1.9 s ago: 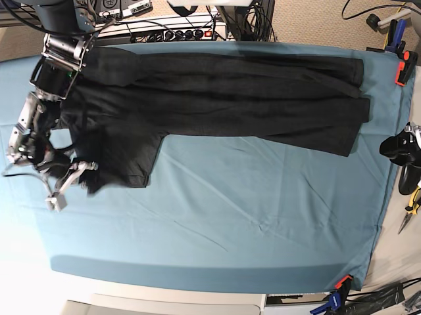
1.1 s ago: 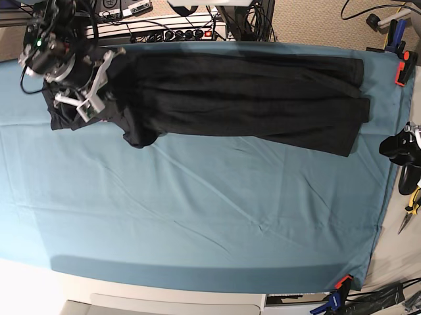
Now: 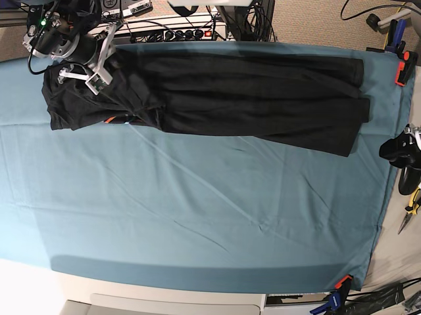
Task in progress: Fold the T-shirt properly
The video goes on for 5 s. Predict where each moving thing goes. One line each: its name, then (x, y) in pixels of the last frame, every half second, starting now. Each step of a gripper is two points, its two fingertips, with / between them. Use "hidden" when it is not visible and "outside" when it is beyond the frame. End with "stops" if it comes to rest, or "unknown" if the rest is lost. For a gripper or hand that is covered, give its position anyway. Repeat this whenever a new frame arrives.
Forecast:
black T-shirt with colorful print: (207, 94) (207, 94) (207, 94) (207, 94) (207, 94) (207, 94) (192, 93) (170, 92) (162, 92) (152, 91) (150, 91)
robot's left gripper: (393, 166)/(383, 158) (406, 139)/(396, 132) (371, 105)/(362, 100) (380, 108)/(369, 106) (356, 109)/(347, 108) (345, 105)/(344, 105) (325, 111)/(324, 110) (241, 100)/(239, 99) (192, 109)/(191, 107) (160, 84)/(159, 82) (156, 97)/(155, 95)
robot's right gripper: (121, 57)/(114, 63) (125, 94)/(106, 104) (116, 105)/(97, 112) (116, 105)/(97, 112) (116, 105)/(97, 112) (109, 104)/(89, 111) (69, 98)/(51, 98) stops

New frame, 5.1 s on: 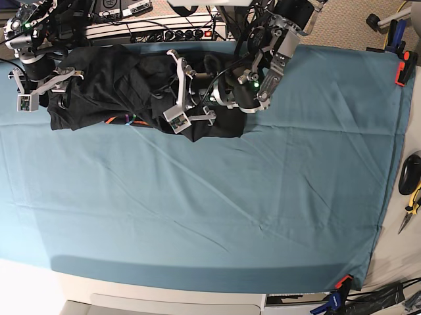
robot's left gripper: (156, 96)/(154, 94) (147, 101)/(139, 87) (203, 131)/(203, 131) (186, 101)/(186, 101) (158, 72)/(158, 72) (212, 103)/(211, 102) (195, 100)/(195, 99) (192, 94)/(192, 93) (169, 104)/(168, 103) (170, 99)/(162, 88) (166, 103)/(166, 102)

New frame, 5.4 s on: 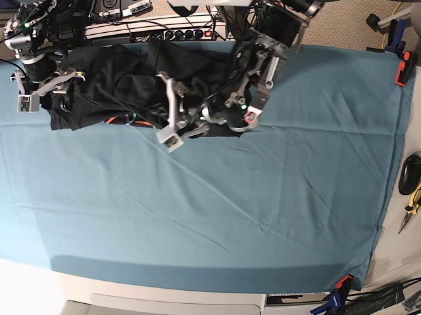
black T-shirt with colorful print: (151, 89) (151, 89) (151, 89) (151, 89) (151, 89) (155, 90) (169, 90) (186, 89) (193, 90) stops
robot's left gripper: (150, 110)/(149, 109) (135, 124)/(135, 124) (153, 152)/(141, 139) (193, 174)/(182, 160) (202, 155)/(192, 142) (214, 153)/(204, 140) (274, 174)/(261, 165) (293, 176)/(280, 168) (293, 176)/(280, 167) (292, 173)/(280, 164) (292, 162)/(279, 154)
robot's right gripper: (73, 102)/(55, 101) (73, 102)/(55, 101) (74, 102)/(56, 101) (38, 99)/(17, 94) (64, 110)/(51, 102) (96, 106)/(95, 106) (114, 105)/(112, 105) (171, 100)/(170, 101) (196, 118)/(194, 119) (216, 108)/(192, 119) (171, 87)/(146, 95)

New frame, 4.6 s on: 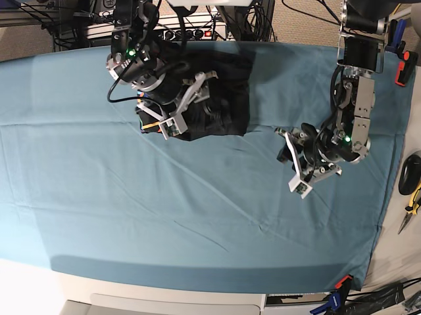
robot's left gripper: (292, 169)/(280, 161) (292, 163)/(279, 154) (292, 163)/(279, 154) (292, 162)/(279, 154) (290, 152)/(278, 144) (289, 149)/(276, 141) (288, 147)/(275, 139) (274, 123)/(264, 115) (276, 86)/(265, 77) (254, 73)/(243, 65) (240, 77)/(228, 68)
robot's right gripper: (214, 104)/(190, 114) (170, 82)/(145, 90) (217, 65)/(194, 78) (213, 83)/(189, 99) (114, 115)/(92, 113) (130, 116)/(114, 114) (163, 119)/(147, 122) (160, 123)/(157, 124) stops

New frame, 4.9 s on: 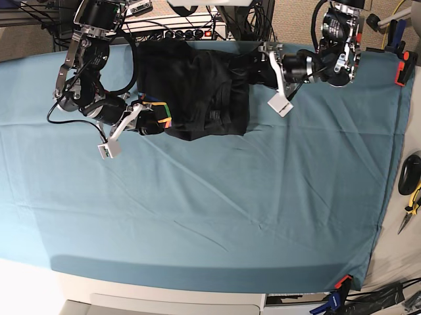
black T-shirt with colorful print: (194, 90) (193, 89) (193, 89) (193, 95) (203, 105) (214, 122) (217, 129) (216, 127) stops
robot's left gripper: (243, 76)/(232, 67) (229, 74)/(218, 65) (221, 65)/(218, 62) (223, 81)/(221, 80) (234, 124)/(231, 122) (245, 164)/(242, 163) (242, 164)/(240, 163) (243, 165)/(232, 158) (281, 196)/(269, 189) (325, 173)/(321, 169) (375, 67)/(370, 64)
robot's right gripper: (158, 123)/(155, 124) (158, 123)/(155, 124) (157, 124)/(155, 125) (157, 120)/(155, 120) (162, 90)/(160, 90) (184, 97)/(182, 97) (176, 98)/(174, 99) (192, 88)/(187, 89) (138, 114)/(126, 116) (101, 94)/(88, 96) (104, 33)/(92, 37)

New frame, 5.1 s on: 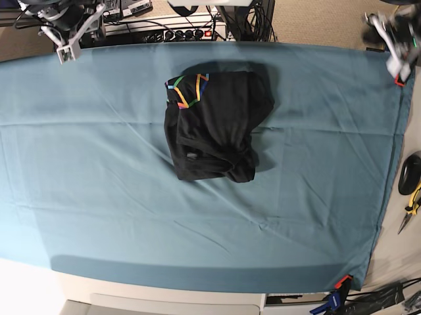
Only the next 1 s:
robot's left gripper: (367, 38)/(363, 37) outside outside
robot's right gripper: (105, 27)/(92, 30) outside (149, 6)/(141, 4)

